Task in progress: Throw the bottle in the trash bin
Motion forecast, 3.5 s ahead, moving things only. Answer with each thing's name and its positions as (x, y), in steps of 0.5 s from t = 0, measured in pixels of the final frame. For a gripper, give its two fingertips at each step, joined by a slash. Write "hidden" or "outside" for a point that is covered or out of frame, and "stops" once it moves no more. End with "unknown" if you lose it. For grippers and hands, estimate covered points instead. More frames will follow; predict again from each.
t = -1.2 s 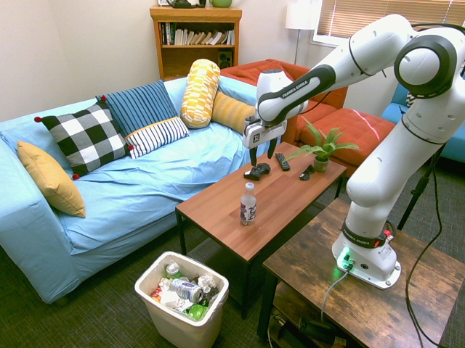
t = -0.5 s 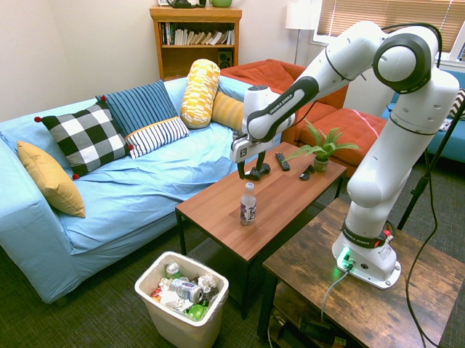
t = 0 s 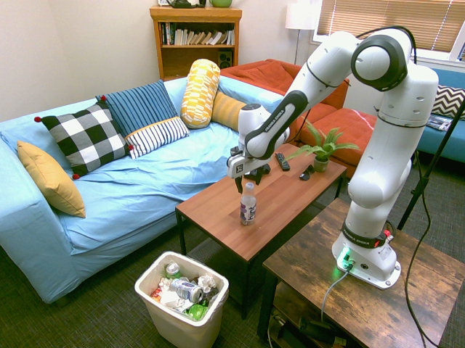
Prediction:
clear plastic bottle with label: (248, 205) (248, 205) (248, 205) (233, 206) (218, 206) (202, 208) (186, 235) (170, 261)
robot gripper: (240, 193)/(257, 185) (241, 194)/(256, 187) (241, 196)/(255, 189) (227, 195)/(239, 189) (212, 195)/(222, 188) (197, 197)/(206, 190) (175, 228)/(187, 218) (154, 260)/(169, 246)

